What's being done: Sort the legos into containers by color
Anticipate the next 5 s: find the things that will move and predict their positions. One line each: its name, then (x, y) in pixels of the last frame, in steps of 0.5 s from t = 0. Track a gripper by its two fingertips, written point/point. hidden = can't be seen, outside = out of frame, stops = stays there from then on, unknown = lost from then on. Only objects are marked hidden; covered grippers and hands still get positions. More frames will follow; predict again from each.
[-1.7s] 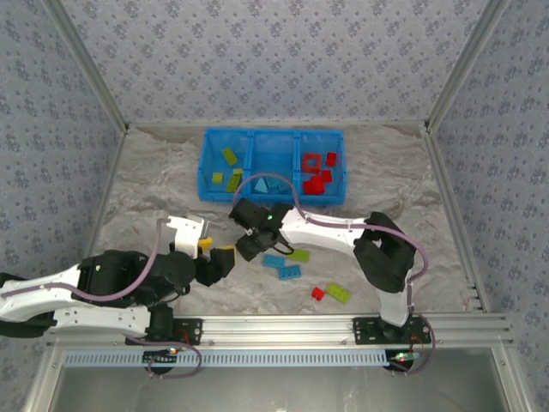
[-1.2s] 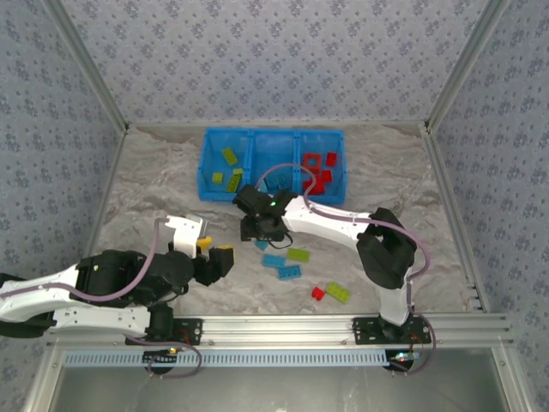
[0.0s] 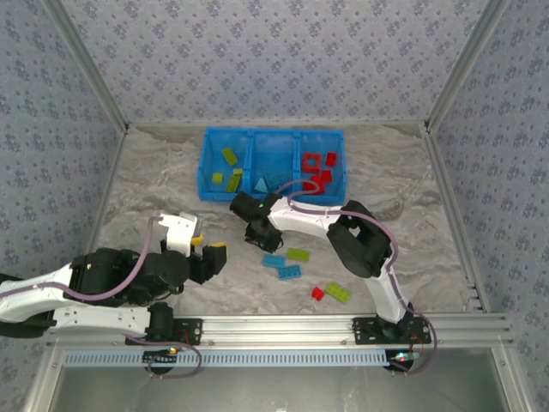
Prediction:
robot's left gripper: (204, 237)/(225, 245) (206, 234)/(229, 242) (219, 212)/(244, 215) (225, 211)/(248, 213) (230, 212)/(253, 215) (245, 222)/(268, 225) (280, 232)/(297, 246) (295, 241)/(302, 259) (296, 247)/(301, 264) (298, 250)/(301, 258) (250, 192)/(258, 197)
robot's right gripper: (257, 242)/(268, 247) (264, 211)/(273, 213) (267, 169)/(276, 170) (264, 164)/(275, 165) (261, 161)/(277, 161) (290, 145)/(308, 145) (336, 232)/(353, 222) (343, 262)/(359, 251) (346, 264)/(362, 254) (341, 262)/(357, 252) (283, 267)/(296, 247)

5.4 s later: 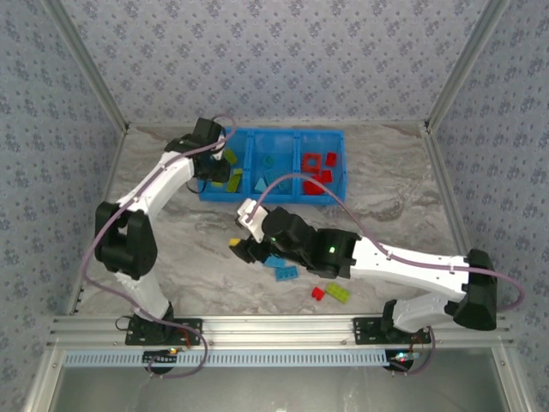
small red brick: (317, 294) (317, 294) (317, 294) (317, 294) (317, 294) (317, 294) hidden hidden hidden hidden (326, 191)
robot's left gripper: (215, 174)/(224, 175) (220, 163)/(228, 163) (220, 165)/(232, 164) (216, 158)/(235, 156) (232, 251)/(247, 255) (246, 269)/(257, 274) (247, 267)/(259, 272) (253, 244)/(267, 249) (284, 200)/(304, 203) (283, 200)/(303, 203) (280, 204)/(300, 207)
robot's right gripper: (234, 240)/(249, 220) (227, 217)/(245, 199) (239, 220)/(260, 204) (289, 251)/(310, 240) (305, 284)/(324, 272) (310, 292)/(323, 284) (312, 295)/(321, 290) (312, 248)/(319, 246) (324, 186)/(331, 185) (325, 186)/(332, 185) (319, 178)/(333, 176)

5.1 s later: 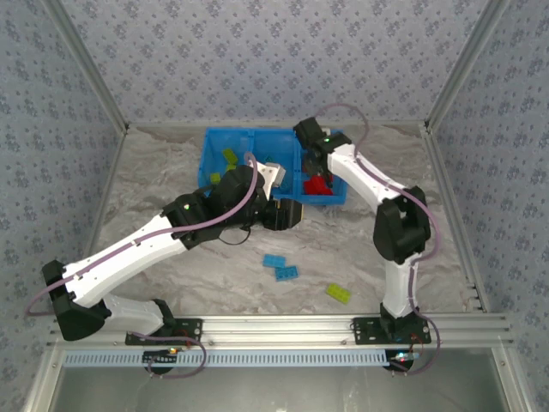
lime green brick: (338, 293) (338, 293) hidden (338, 293) hidden hidden (297, 226) hidden (227, 158) (222, 162) (218, 165)
robot's left gripper: (280, 205)/(299, 210) (306, 245)/(323, 259) (332, 287)/(335, 309) (335, 283)/(333, 304) (338, 288)/(337, 300) (326, 273)/(328, 282) (260, 206)/(267, 210) (216, 169)/(225, 169) (219, 148)/(227, 149) (216, 154)/(224, 155) (215, 157)/(227, 158)
robot's right gripper: (317, 168)/(333, 166) (343, 154)/(362, 152) (343, 226)/(355, 217) (338, 239)/(347, 230) (337, 235)/(346, 227) (338, 232)/(347, 224) (297, 240)/(306, 225) (229, 219)/(243, 201) (240, 185)/(258, 172) (251, 179)/(270, 169) (251, 180)/(270, 170)

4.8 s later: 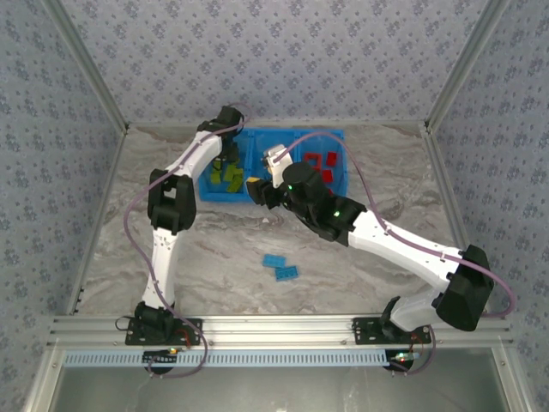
robot's left gripper: (215, 156)/(226, 157) (214, 149)/(229, 149) (201, 189)/(224, 189) (213, 264)/(228, 266) (217, 262)/(231, 263) (221, 252)/(236, 253) (230, 210)/(250, 212) (238, 206)/(260, 209) (241, 207)/(263, 212) (248, 223)/(269, 234) (267, 252)/(281, 269)
robot's right gripper: (251, 179)/(269, 170) (262, 193)/(280, 183) (268, 237)/(281, 224) (263, 264)/(274, 247) (270, 267)/(277, 254) (268, 246)/(274, 239) (266, 162)/(274, 159) (271, 158)/(279, 155) (270, 162)/(284, 157) (292, 129)/(308, 125) (327, 238)/(341, 224)

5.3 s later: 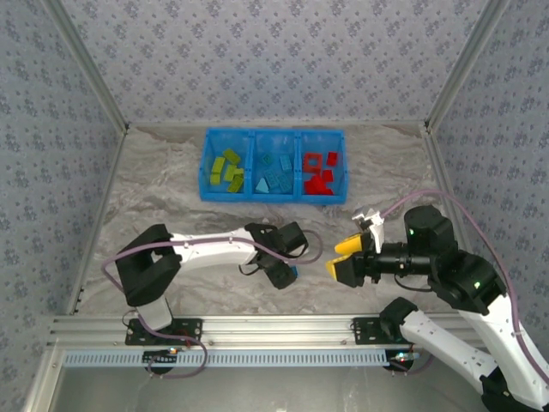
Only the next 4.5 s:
blue brick: (287, 273) hidden hidden hidden hidden (275, 165) stops
robot's left gripper: (273, 260)/(285, 279) (283, 268)/(289, 278) (271, 191)/(278, 196) (274, 151)/(281, 153) (270, 157)/(277, 157) (270, 158)/(283, 157) (236, 136)/(267, 131) (138, 211)/(171, 203) (142, 212)/(172, 205) (150, 204)/(178, 199)
robot's right gripper: (326, 265)/(335, 250) (322, 263)/(331, 250) (294, 238)/(305, 226) (281, 191)/(300, 181) (287, 190)/(306, 182) (288, 191)/(308, 183) (331, 160)/(366, 162) (375, 199)/(408, 206) (366, 199)/(397, 202) (373, 196)/(403, 200)

